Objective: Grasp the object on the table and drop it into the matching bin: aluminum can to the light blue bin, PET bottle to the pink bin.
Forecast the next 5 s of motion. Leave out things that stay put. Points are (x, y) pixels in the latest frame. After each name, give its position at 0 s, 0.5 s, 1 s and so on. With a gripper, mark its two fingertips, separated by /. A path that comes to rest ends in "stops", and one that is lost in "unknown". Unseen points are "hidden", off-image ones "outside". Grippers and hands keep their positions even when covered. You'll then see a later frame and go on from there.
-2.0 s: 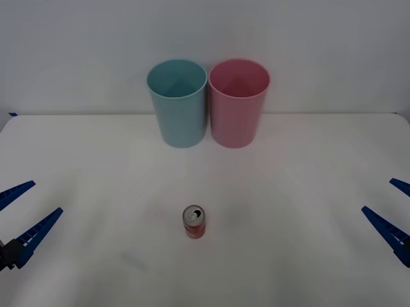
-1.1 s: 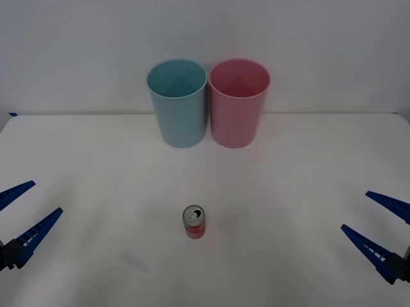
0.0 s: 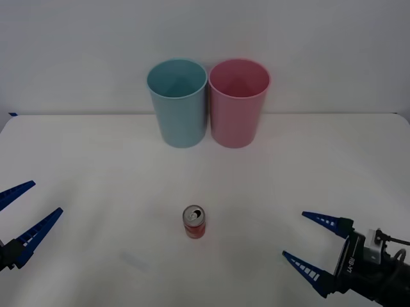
red aluminum can: (194, 222) (194, 222) (194, 222) (194, 222) (194, 222) (194, 222) (194, 222) (195, 220) (199, 215) (209, 209) (218, 184)
robot's right gripper: (286, 253)/(304, 217) (256, 249)/(272, 214) (225, 248)/(244, 214) (204, 243)/(224, 210) (187, 237)/(210, 205) (174, 233)/(198, 202) (176, 231)/(197, 204) (185, 218)/(188, 215) (189, 213)/(191, 211) (198, 205)/(200, 202) (205, 178)/(207, 176)

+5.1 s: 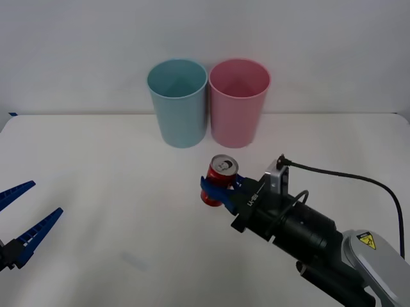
red aluminum can: (219, 180) (222, 146) (212, 98) (199, 62) (186, 41) (177, 36) hidden hidden hidden hidden hidden
robot's right gripper: (206, 173)/(208, 171) (207, 136)/(209, 134) (196, 91)/(199, 89) (185, 54)/(188, 52) (175, 35)/(178, 34) (167, 32)/(170, 31) (164, 32)/(167, 31) (151, 35)/(181, 27) (149, 41)/(186, 29) (162, 66)/(198, 48) (188, 106)/(221, 83)

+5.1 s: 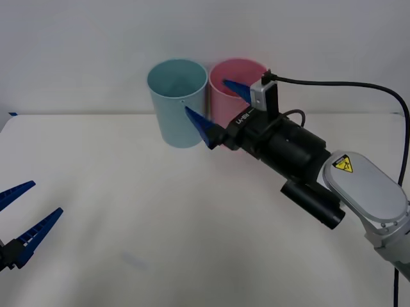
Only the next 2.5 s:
robot's right gripper: (191, 112)/(224, 88) (217, 150)/(246, 119) (257, 179)/(283, 144) (296, 201)/(321, 166) (313, 219)/(338, 186) (322, 227)/(347, 194)

